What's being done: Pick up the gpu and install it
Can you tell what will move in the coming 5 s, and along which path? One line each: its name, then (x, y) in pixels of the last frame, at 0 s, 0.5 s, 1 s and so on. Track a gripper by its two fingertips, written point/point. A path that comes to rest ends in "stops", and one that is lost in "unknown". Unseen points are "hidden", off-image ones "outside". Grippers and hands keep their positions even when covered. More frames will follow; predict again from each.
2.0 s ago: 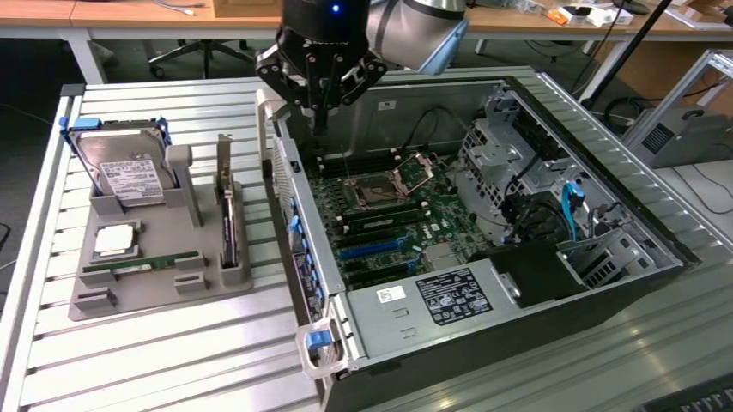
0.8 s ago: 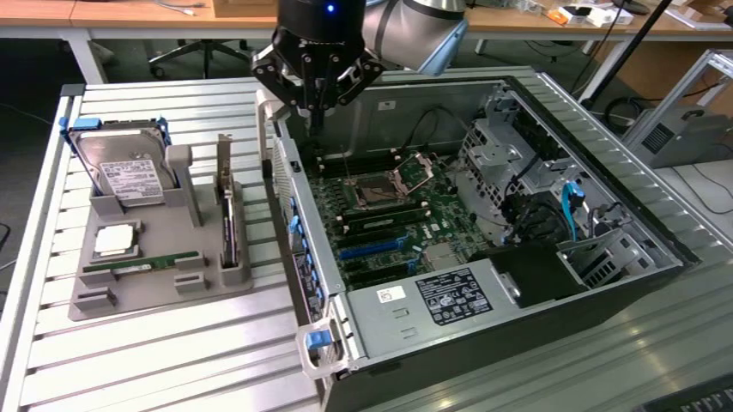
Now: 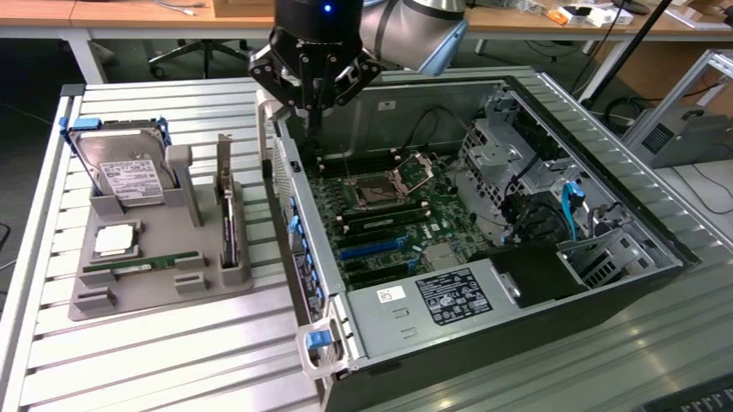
gripper: (313, 129)/(312, 129) (311, 130)/(311, 130) (310, 130)/(309, 130) (307, 130)/(307, 130) (306, 130)/(305, 130) (303, 130)/(303, 130) (302, 131)/(301, 131) (300, 131)/(299, 131) stops

